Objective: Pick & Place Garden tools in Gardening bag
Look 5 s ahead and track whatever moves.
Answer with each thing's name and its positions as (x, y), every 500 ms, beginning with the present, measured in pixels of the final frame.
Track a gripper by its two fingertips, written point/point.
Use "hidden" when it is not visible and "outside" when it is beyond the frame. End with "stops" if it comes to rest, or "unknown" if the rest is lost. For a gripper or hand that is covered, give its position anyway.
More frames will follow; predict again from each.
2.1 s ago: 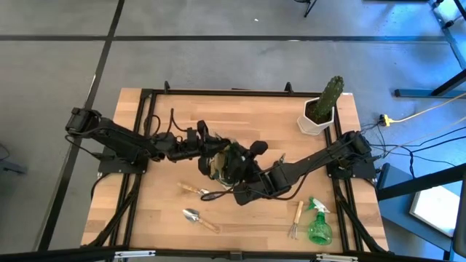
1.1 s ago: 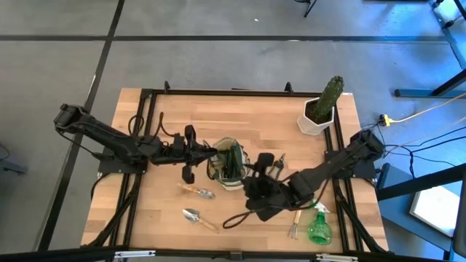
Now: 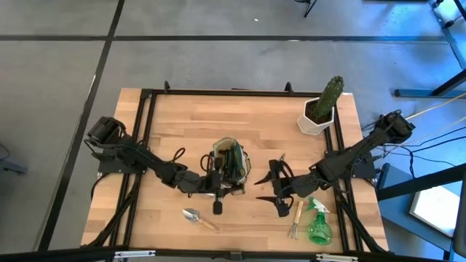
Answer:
robot's left gripper: (243, 185)/(243, 186) (241, 174)/(242, 176) (239, 172)/(239, 173) (238, 175)/(238, 176) (240, 177)/(240, 178) (236, 180)/(236, 181) (234, 181)/(234, 183) (233, 177)/(234, 184) (235, 176)/(236, 181) (234, 180)/(234, 181) (232, 181)/(233, 182)

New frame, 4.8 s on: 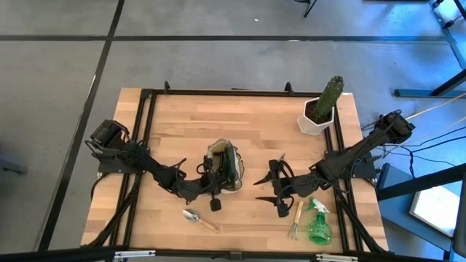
green and beige gardening bag: (223, 166) (223, 166) (223, 166) (223, 166) (223, 166) (223, 166) (223, 166) (224, 166) (230, 165) (237, 163) (237, 162)
robot's left gripper: (233, 180)/(233, 182) (232, 182)/(232, 183) (230, 177)/(232, 185) (229, 177)/(232, 189) (223, 199)/(223, 208) (213, 193)/(213, 193) (202, 169)/(202, 169) (207, 162)/(207, 162) (219, 155)/(219, 155) (219, 144)/(219, 144) (205, 155)/(205, 155)
robot's right gripper: (256, 198)/(254, 185) (256, 198)/(254, 185) (256, 198)/(254, 185) (256, 198)/(254, 185) (252, 203)/(250, 191) (250, 174)/(250, 173) (246, 163)/(246, 163) (242, 175)/(242, 175) (239, 182)/(239, 182) (239, 184)/(239, 184) (246, 183)/(246, 183)

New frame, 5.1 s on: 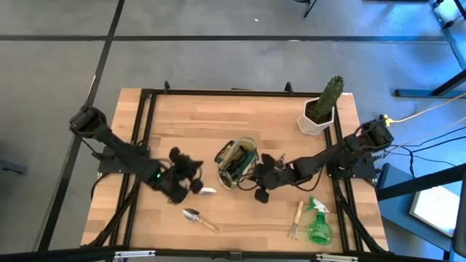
robot's left gripper: (203, 162)/(204, 162) (217, 193)/(217, 193) (232, 197)/(232, 198) (238, 189)/(238, 189) (233, 185)/(233, 185) (224, 179)/(224, 179) (210, 172)/(210, 172) (206, 167)/(206, 167) (204, 163)/(204, 163) (196, 170)/(196, 170) (197, 176)/(197, 176)
robot's right gripper: (249, 179)/(249, 179) (258, 157)/(258, 157) (263, 144)/(263, 144) (253, 136)/(253, 136) (250, 148)/(250, 148) (250, 158)/(250, 158) (251, 160)/(251, 160) (260, 156)/(260, 156) (260, 162)/(260, 162) (263, 175)/(263, 175) (275, 190)/(277, 188)

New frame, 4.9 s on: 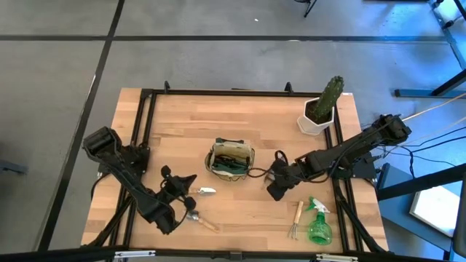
robot's left gripper: (197, 176)/(197, 176) (197, 176)/(197, 176) (198, 170)/(198, 170) (193, 172)/(193, 172) (196, 176)/(196, 176) (201, 180)/(201, 180) (216, 182)/(216, 183) (217, 182)/(217, 182) (214, 175)/(214, 175) (211, 166)/(211, 166) (213, 158)/(213, 158)
robot's right gripper: (273, 188)/(274, 187) (276, 184)/(284, 181) (268, 164)/(277, 160) (265, 147)/(270, 145) (260, 164)/(263, 160) (262, 193)/(263, 190) (270, 200)/(270, 196) (266, 171)/(266, 170) (258, 147)/(258, 147) (252, 155)/(252, 155) (247, 166)/(247, 166)

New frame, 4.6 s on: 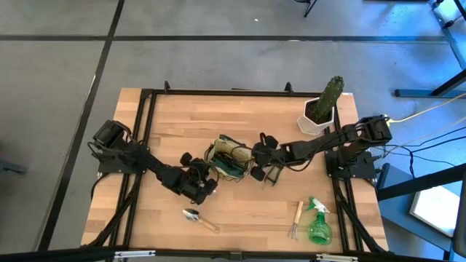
green and beige gardening bag: (229, 159) (230, 160) (231, 162) (232, 164) (232, 164) (232, 165) (233, 166) stops
robot's left gripper: (211, 164)/(211, 164) (214, 157)/(214, 157) (218, 157)/(218, 157) (215, 175)/(215, 175) (214, 173)/(214, 173) (216, 174)/(216, 174) (219, 167)/(219, 167) (221, 162)/(221, 162) (224, 156)/(224, 156) (222, 154)/(222, 155) (216, 148)/(216, 149)
robot's right gripper: (251, 157)/(251, 157) (247, 167)/(247, 167) (247, 170)/(247, 170) (253, 167)/(253, 167) (254, 171)/(254, 171) (254, 177)/(254, 177) (253, 182)/(253, 182) (252, 184)/(252, 184) (250, 185)/(250, 185) (252, 187)/(252, 187) (253, 191)/(253, 191)

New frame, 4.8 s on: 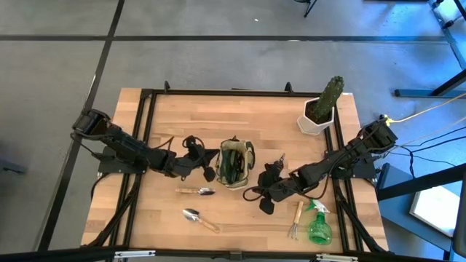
robot's left gripper: (220, 151)/(220, 151) (215, 156)/(215, 156) (213, 153)/(213, 153) (210, 157)/(210, 157) (208, 162)/(208, 162) (206, 162)/(206, 162) (206, 162)/(206, 162) (206, 162)/(206, 162) (205, 161)/(205, 161) (205, 161)/(205, 161) (206, 152)/(206, 152)
robot's right gripper: (253, 190)/(253, 190) (262, 187)/(262, 187) (275, 185)/(282, 182) (278, 174)/(287, 172) (274, 177)/(283, 175) (273, 178)/(283, 176) (275, 177)/(284, 175) (280, 176)/(283, 175) (285, 174)/(285, 173) (292, 169)/(293, 169) (284, 158)/(285, 157)

